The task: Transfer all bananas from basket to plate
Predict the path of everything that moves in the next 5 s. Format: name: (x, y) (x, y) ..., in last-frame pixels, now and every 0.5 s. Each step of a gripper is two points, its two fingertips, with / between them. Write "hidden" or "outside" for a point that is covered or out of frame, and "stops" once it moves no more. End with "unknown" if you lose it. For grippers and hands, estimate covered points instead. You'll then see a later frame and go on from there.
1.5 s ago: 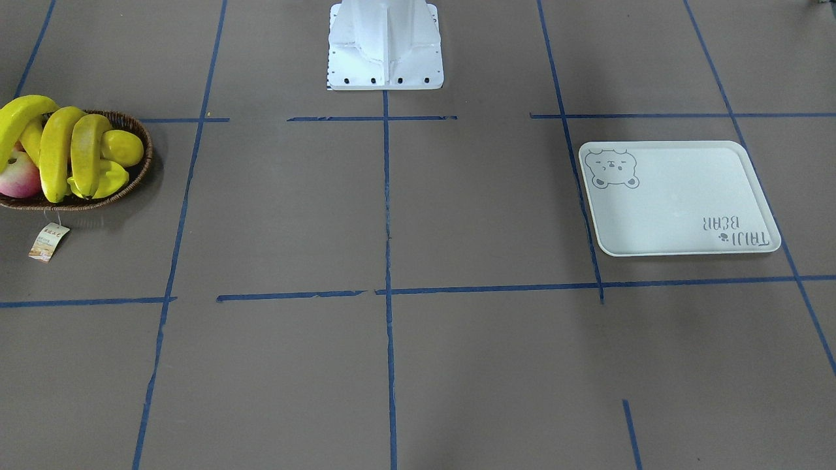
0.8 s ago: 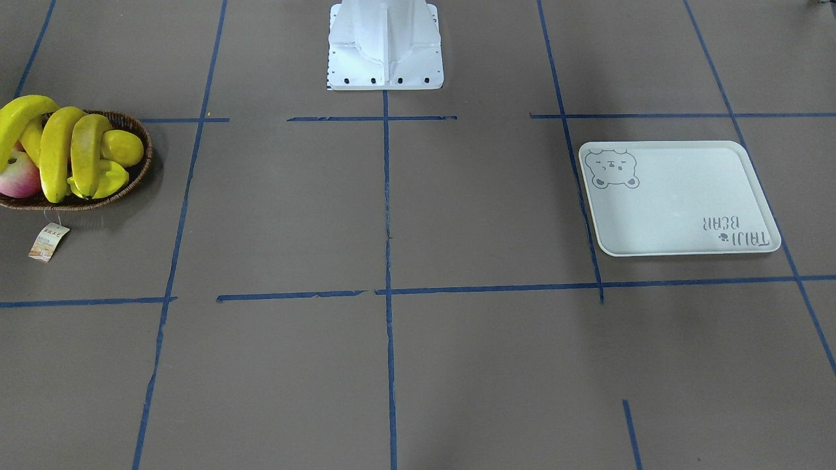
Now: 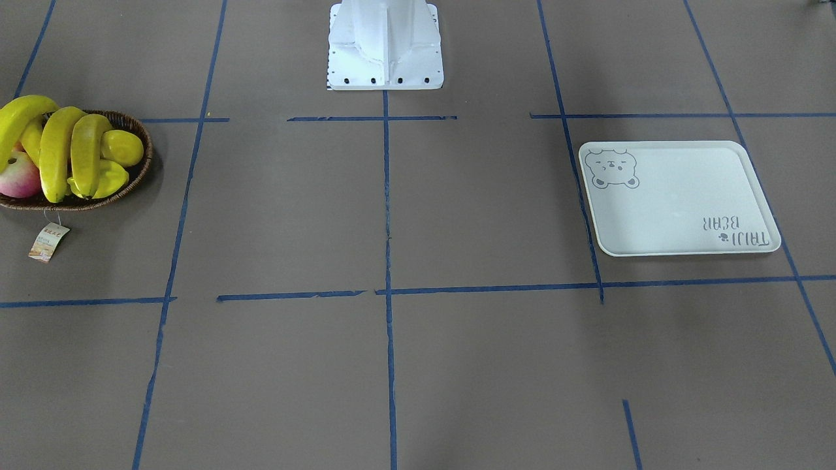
bright yellow banana: (13, 124) (13, 124) (13, 124) (13, 124) (12, 126) (11, 123) (10, 119) (9, 115) (43, 127) (91, 145) (167, 162)
robot's left gripper: outside outside outside outside outside outside outside outside outside/(835, 125) outside/(828, 146) (806, 190)/(753, 171)
robot's right gripper: outside (6, 112)/outside (29, 116)/outside (39, 122)/outside (38, 117)/outside (44, 115)/(3, 103) (44, 114)/(22, 108) (38, 98)/(17, 93) (43, 98)/(22, 94) (94, 116)/(75, 115) (219, 140)/(203, 140)

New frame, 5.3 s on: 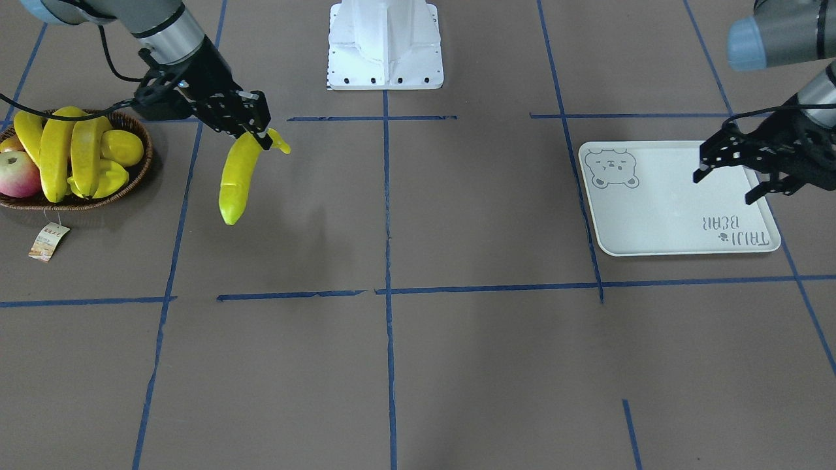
bright yellow banana: (240, 171) (291, 171) (342, 171) (383, 171) (383, 171) (384, 171) (384, 171) (398, 178) (423, 191) (474, 188) (542, 174)
robot's left gripper: (712, 202)/(665, 182) (550, 184)/(507, 161) (452, 176)/(407, 156) (417, 181)/(372, 166) (405, 183)/(363, 170) (388, 180)/(366, 174) (385, 179)/(368, 175) (387, 180)/(370, 175) (401, 188)/(384, 184) (476, 218)/(460, 219) (555, 189)/(537, 191)
robot's right gripper: (289, 149)/(273, 150) (355, 151)/(341, 157) (395, 143)/(382, 150) (402, 139)/(389, 146) (405, 137)/(392, 144) (405, 137)/(392, 144) (406, 136)/(392, 144) (409, 130)/(378, 148) (403, 136)/(369, 153) (372, 138)/(332, 148) (313, 129)/(267, 130)

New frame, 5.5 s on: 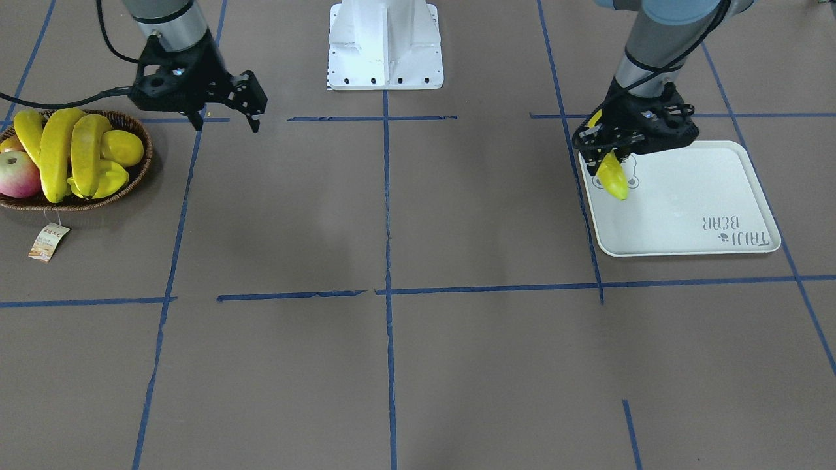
bright yellow banana: (606, 161) (666, 161) (726, 162) (740, 177) (739, 197) (738, 213) stops
robot's left gripper: (633, 167)/(614, 171) (703, 164)/(684, 168) (749, 184)/(733, 189) (755, 205)/(744, 212) (754, 218)/(745, 226) (752, 223)/(740, 232) (764, 209)/(734, 217) (755, 205)/(722, 203) stops
robot's right gripper: (219, 130)/(164, 130) (142, 133)/(84, 135) (134, 130)/(76, 132) (133, 129)/(75, 131) (133, 130)/(75, 131) (132, 129)/(73, 131) (108, 128)/(48, 131) (59, 106)/outside (82, 112)/(23, 115) (108, 136)/(53, 138) (115, 140)/(65, 142)

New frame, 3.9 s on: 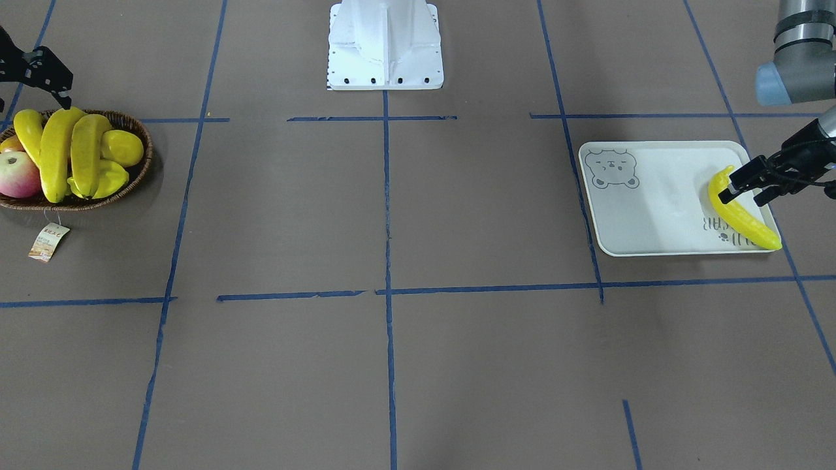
darker yellow banana: (86, 151) (86, 151) (86, 151) (86, 151) (89, 147) (92, 142) (95, 137) (151, 139) (230, 145) (313, 153) (343, 152)
robot's left gripper: (754, 204)/(721, 201) (754, 204)/(721, 201) (754, 204)/(721, 201) (754, 204)/(721, 201) (754, 204)/(721, 201) (754, 203)/(721, 201) (753, 203)/(720, 200) (746, 204)/(713, 197) (686, 216)/(654, 203) (582, 211)/(551, 198) (474, 191)/(440, 177)
robot's right gripper: (75, 108)/(15, 111) (108, 134)/(52, 136) (114, 140)/(63, 142) (117, 140)/(72, 142) (114, 143)/(77, 144) (108, 143)/(85, 144) (115, 123)/(92, 125) (171, 126)/(151, 129) (240, 142)/(224, 146) (331, 146)/(316, 152) (391, 142)/(376, 149)

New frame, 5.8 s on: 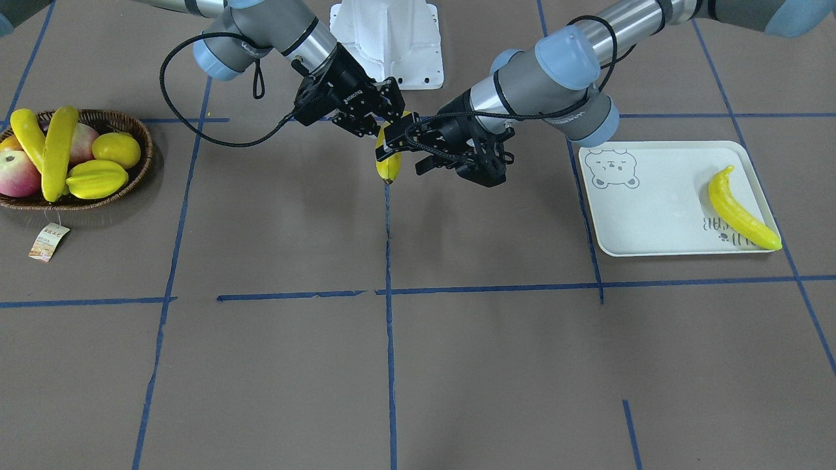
darker yellow banana: (389, 151) (389, 150) (388, 149) (392, 150) (396, 151) (418, 155) (444, 159) (505, 139) (563, 128) (616, 123) (662, 148)
robot's left gripper: (407, 169)/(371, 155) (391, 165)/(363, 155) (383, 164)/(367, 159) (384, 165)/(370, 160) (388, 169)/(374, 164) (411, 189)/(397, 188) (439, 189)/(423, 189) (503, 157)/(485, 159) (575, 133)/(555, 137) (625, 140)/(607, 149) (691, 172)/(680, 183)
robot's right gripper: (408, 135)/(393, 143) (409, 134)/(394, 142) (409, 133)/(394, 141) (412, 131)/(389, 143) (413, 126)/(377, 145) (400, 133)/(362, 148) (362, 115)/(318, 122) (300, 117)/(250, 120) (215, 130)/(159, 132) (121, 134)/(59, 140) (62, 127)/outside

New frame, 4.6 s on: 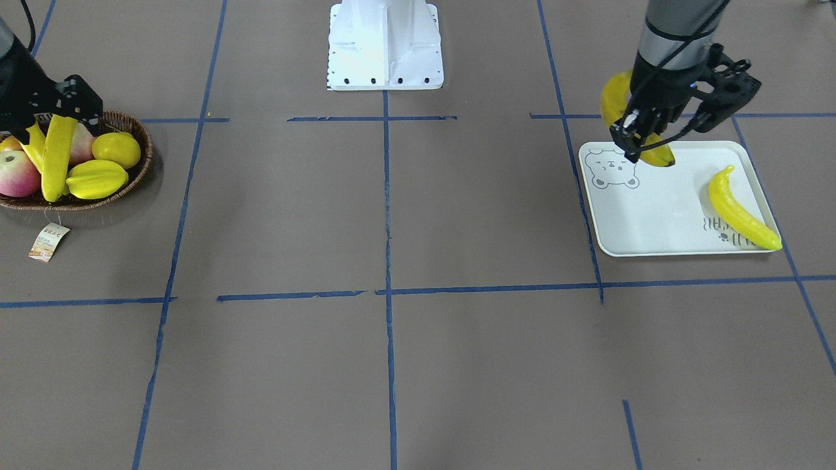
darker yellow banana: (630, 121) (673, 158) (705, 189) (710, 209) stops
robot's left gripper: (642, 147)/(627, 158) (703, 180)/(692, 192) (724, 214)/(716, 224) (729, 231)/(723, 241) (730, 234)/(722, 246) (738, 222)/(722, 249) (731, 216)/(714, 240) (729, 194)/(699, 209) (737, 131)/(690, 137) (684, 115)/(631, 111) (661, 115)/(608, 107)
robot's right gripper: (97, 132)/(34, 139) (59, 127)/outside (58, 127)/outside (58, 126)/outside (58, 126)/outside (58, 127)/outside (58, 127)/outside (58, 126)/outside (58, 127)/outside (55, 127)/outside (60, 122)/(1, 126)

